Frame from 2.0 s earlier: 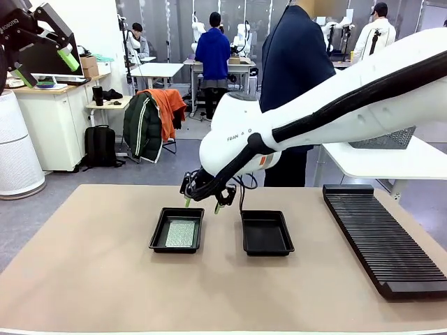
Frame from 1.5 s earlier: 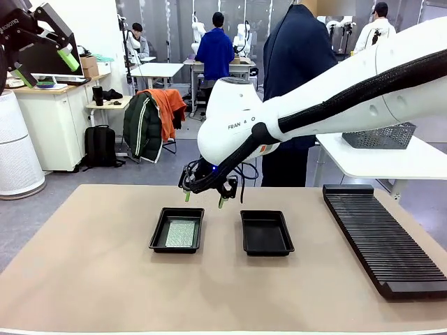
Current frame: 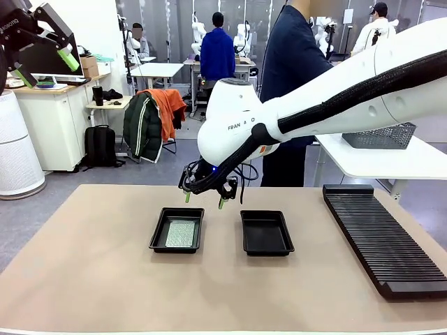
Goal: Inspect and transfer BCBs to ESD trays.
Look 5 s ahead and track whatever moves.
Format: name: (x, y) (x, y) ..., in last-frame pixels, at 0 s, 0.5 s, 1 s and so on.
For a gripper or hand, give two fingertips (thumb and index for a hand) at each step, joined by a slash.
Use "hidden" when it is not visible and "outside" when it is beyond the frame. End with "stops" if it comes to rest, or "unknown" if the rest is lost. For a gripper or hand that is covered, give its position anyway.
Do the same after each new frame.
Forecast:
robot's left gripper: (75, 69)/(36, 84) (114, 101)/(77, 108) (149, 150)/(113, 152) (172, 197)/(140, 197) (170, 217)/(140, 215) (172, 229)/(143, 227) (170, 232)/(146, 230) (166, 231)/(152, 229) (161, 232)/(156, 232) stops
robot's right gripper: (217, 207)/(187, 200) (221, 198)/(191, 186) (241, 187)/(216, 167) (256, 185)/(235, 160) stops

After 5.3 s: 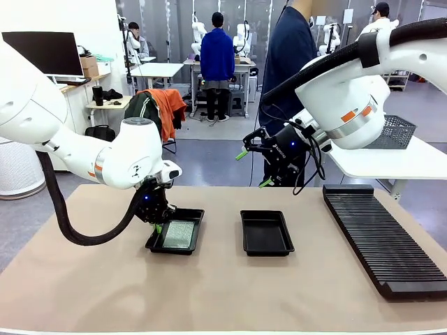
black plastic ESD tray: (175, 231) (165, 223) (149, 214) (127, 214) (108, 219) (89, 225) stops
green circuit board: (179, 234) (169, 227) (153, 217) (131, 218) (113, 224) (94, 229) stops
hand on the left: outside outside outside outside outside outside outside outside outside (275, 136)/(272, 144) (262, 147)/(260, 154)
robot's left gripper: (159, 232)/(158, 232) (153, 229)/(152, 229) (133, 215)/(132, 215) (96, 213)/(95, 213) (73, 221)/(72, 221) (71, 227)/(70, 227) (72, 228)/(71, 228) (72, 228)/(71, 228) (80, 223)/(58, 228) (79, 221)/(53, 226) (72, 209)/(43, 212)

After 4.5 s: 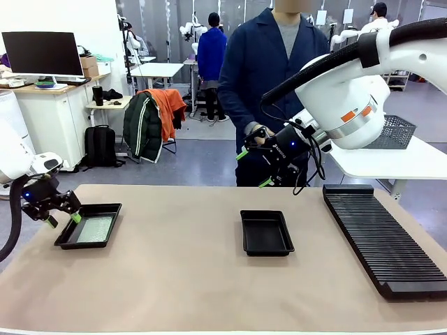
green circuit board: hidden (384, 167) (377, 201) (375, 218) stops
hand on the left: (275, 136)/(272, 144) (262, 147)/(260, 154) (261, 149)/(259, 156) (260, 150)/(257, 157) (255, 154)/(252, 161) (236, 171)/(235, 175) (231, 181)/(228, 184) (255, 181)/(252, 186) (286, 170)/(284, 175) (325, 152)/(325, 156) (364, 135)/(367, 137)
hand on the right: outside (388, 156)/(393, 161) (381, 191)/(385, 194) (380, 210)/(383, 213) (371, 202)/(377, 208) (335, 160)/(339, 165) outside outside outside outside outside
robot's left gripper: (79, 221)/(53, 226) (72, 209)/(43, 212) (68, 191)/(35, 191) (69, 184)/(36, 183) stops
robot's right gripper: (258, 185)/(238, 159) (258, 185)/(238, 159) (258, 185)/(238, 159) (258, 185)/(238, 159) (258, 185)/(238, 159) (258, 185)/(238, 159) (262, 180)/(241, 155) (352, 135)/(329, 117) (433, 89)/(439, 88) (436, 74)/outside (432, 73)/outside

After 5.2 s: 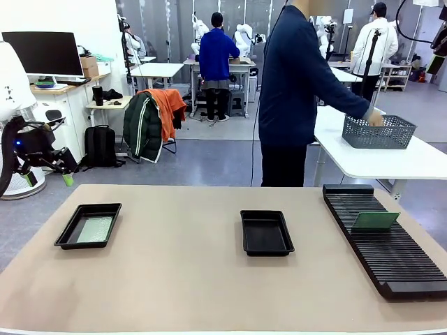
hand on the left: (380, 128)/(383, 129) (377, 133)/(381, 135) (375, 135)/(380, 137) (380, 127)/(385, 129) (374, 100)/(378, 103) (362, 89)/(365, 94) (352, 96)/(354, 100) (344, 100)/(344, 105) (344, 100)/(344, 104) stops
hand on the right: outside outside outside outside (350, 75)/(356, 73) (350, 80)/(359, 74) (350, 87)/(365, 77) (351, 93)/(369, 79) stops
robot's right gripper: (433, 73)/outside (426, 82)/(446, 95) (409, 126)/(424, 143) (398, 155)/(412, 174) (387, 174)/(400, 194) (382, 191)/(393, 212) (380, 199)/(389, 221) (374, 205)/(382, 227) (373, 205)/(381, 227) (371, 207)/(380, 228) (374, 210)/(381, 226)

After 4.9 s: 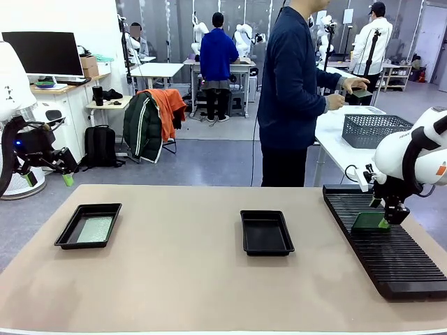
green circuit board: (376, 221) (376, 221) (376, 221) (374, 220) (374, 220) (374, 220) (374, 220) (400, 181) (424, 140) (427, 126) (425, 129)
hand on the left: (344, 98)/(344, 102) (349, 93)/(350, 97) (356, 92)/(357, 96) (365, 88)/(364, 93) (365, 89)/(364, 94) (365, 89)/(363, 94) (365, 90)/(363, 95) (363, 94)/(363, 97) (363, 88)/(364, 94) (361, 86)/(359, 92) (361, 87)/(361, 92)
hand on the right: (351, 94)/(369, 82) (351, 91)/(368, 83) (351, 93)/(358, 89) (349, 87)/(355, 84) (349, 88)/(355, 84) (349, 88)/(355, 85) (349, 89)/(355, 85) outside outside outside outside
robot's right gripper: (373, 208)/(381, 226) (375, 214)/(379, 224) (377, 218)/(378, 221) (378, 219)/(378, 220) (378, 219)/(378, 220) (378, 219)/(378, 220) (378, 219)/(378, 220) (401, 180)/(402, 181) (433, 133)/(434, 134) (434, 122)/(434, 123) (435, 121)/(435, 122)

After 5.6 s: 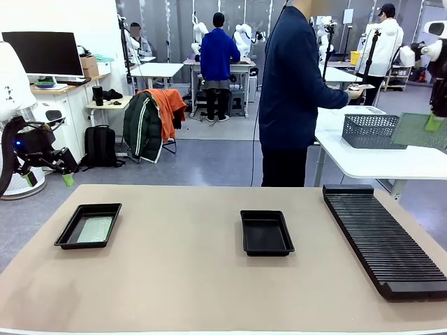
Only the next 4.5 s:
green circuit board: (423, 131) (370, 166) (319, 187) (280, 202) (269, 221) (263, 228) (260, 229) stops
green circuit board: (361, 87) (358, 77) hidden hidden hidden hidden hidden hidden hidden hidden
hand on the left: (361, 89)/(362, 92) (357, 79)/(359, 84) (347, 82)/(349, 88) (336, 98)/(336, 103) (294, 165)/(291, 170) (286, 169)/(283, 172) (287, 163)/(284, 168) (287, 162)/(283, 166) (297, 162)/(293, 167) (305, 164)/(301, 169)
hand on the right: outside (341, 81)/(347, 78) (346, 83)/(353, 80) (350, 97)/(358, 94) outside (351, 111)/(358, 108) (323, 103)/(330, 100) outside outside outside
robot's right gripper: (430, 129)/(430, 129) (372, 164)/(371, 164) (311, 190)/(310, 189) (281, 202)/(280, 202) (270, 219)/(270, 219) (264, 228)/(263, 228) (259, 231)/(258, 230) (259, 230)/(258, 230) (259, 230)/(258, 230) (266, 233)/(258, 225)

